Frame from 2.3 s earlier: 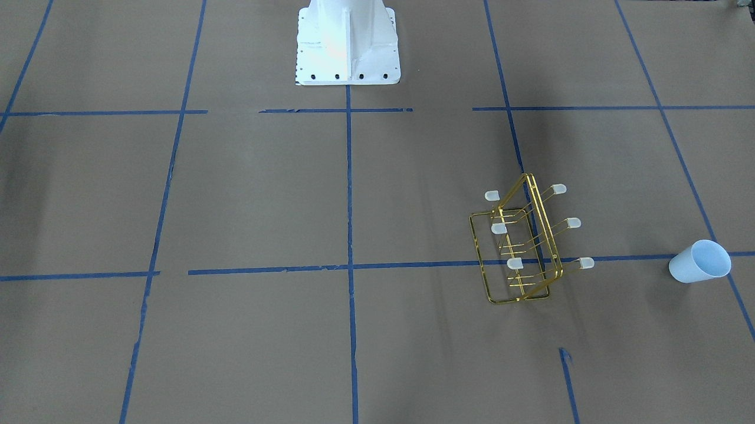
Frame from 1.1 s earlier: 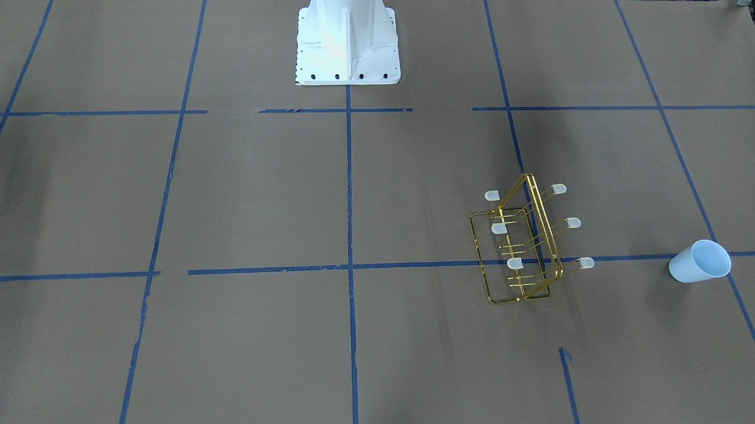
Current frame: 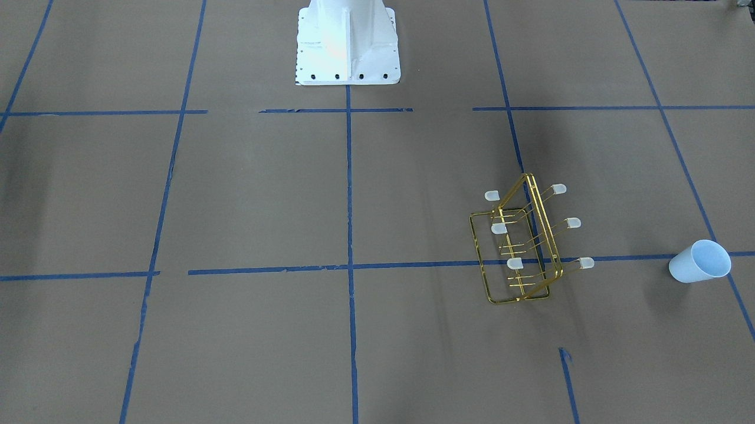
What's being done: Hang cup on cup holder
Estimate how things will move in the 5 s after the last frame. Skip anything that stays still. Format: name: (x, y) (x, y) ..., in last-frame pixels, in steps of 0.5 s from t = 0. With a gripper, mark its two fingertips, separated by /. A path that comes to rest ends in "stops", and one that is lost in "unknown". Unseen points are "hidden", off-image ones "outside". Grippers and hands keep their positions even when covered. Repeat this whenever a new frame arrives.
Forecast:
robot's left gripper: outside outside outside outside/(751, 229) (752, 220)/(719, 230) (720, 227)/(686, 238) (693, 231)/(658, 241) (697, 232)/(661, 243) (715, 247)/(680, 259) (721, 253)/(686, 267) (719, 258)/(684, 273)

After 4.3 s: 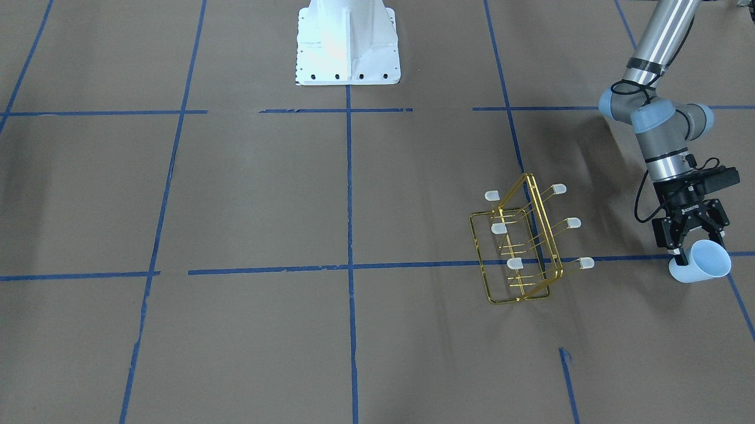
light blue cup: (700, 261) (701, 261) (702, 261) (703, 262) (704, 263) (705, 264) hidden hidden hidden hidden (746, 197)
robot's left gripper: (720, 252)/(685, 265) (719, 257)/(684, 272) (719, 259)/(684, 274) (715, 263)/(681, 278) (712, 266)/(683, 279) (713, 272)/(684, 282) (725, 278)/(688, 283) outside/(729, 264) outside outside outside

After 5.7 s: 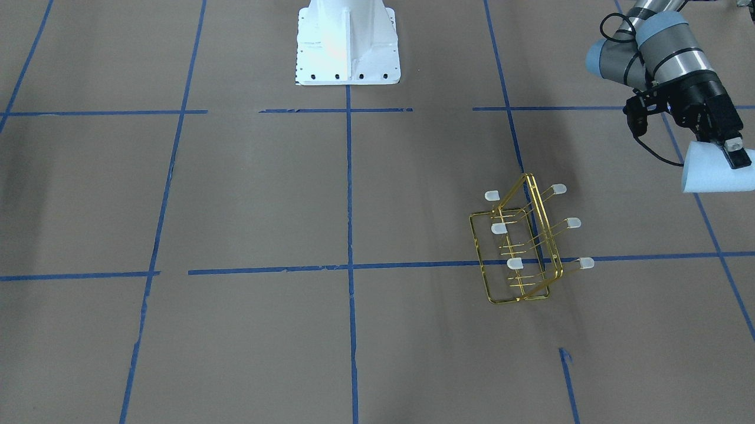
light blue cup: (721, 170) (684, 159) (647, 148) (621, 148) (599, 154) (586, 158) (589, 165) (588, 172) (582, 179) (575, 185) (570, 189)
robot's left gripper: (743, 170)/(736, 189) (711, 161)/(713, 181) (659, 147)/(669, 162) (628, 143)/(645, 153) (603, 153)/(625, 159) (584, 159)/(607, 164) (593, 164)/(616, 169) (585, 175)/(609, 179) (585, 181)/(609, 184) (575, 188)/(600, 190) (570, 193)/(595, 194)

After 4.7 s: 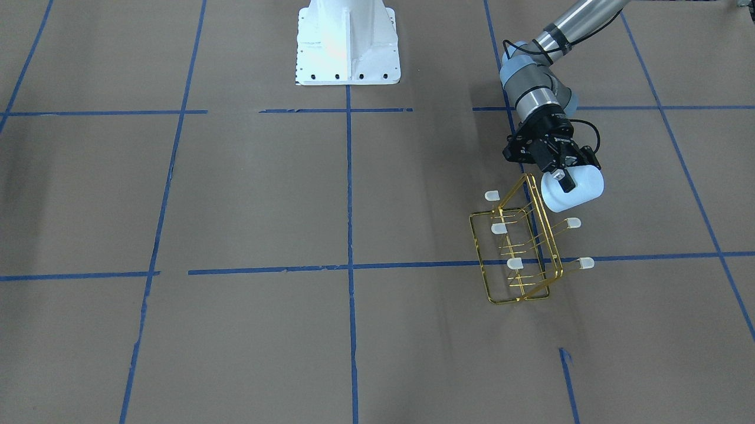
light blue cup: (572, 188) (568, 190) (554, 196) stops
robot's left gripper: (572, 191)/(597, 192) (568, 194)/(593, 195) (565, 193)/(591, 195) (559, 188)/(592, 190) (563, 168)/(591, 179) (580, 151)/(579, 179) (589, 147)/(558, 178) (570, 162)/(518, 175) (537, 182)/(485, 166) (576, 207)/(526, 180) (698, 229)/(645, 200)

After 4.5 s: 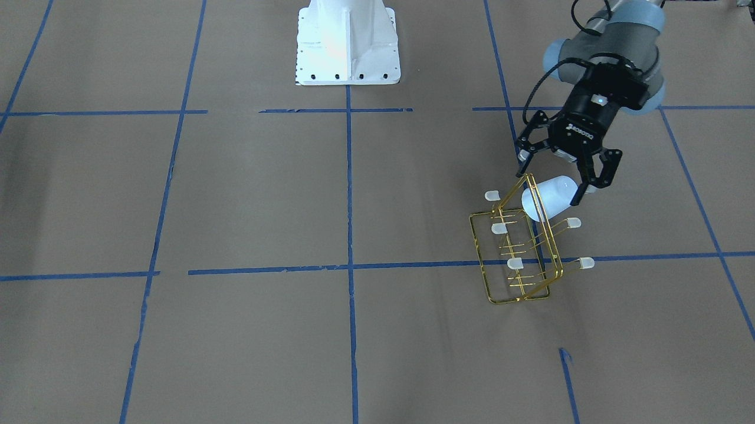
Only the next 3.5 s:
robot's left gripper: (568, 205)/(518, 179) (685, 227)/(632, 198) outside outside outside outside stops

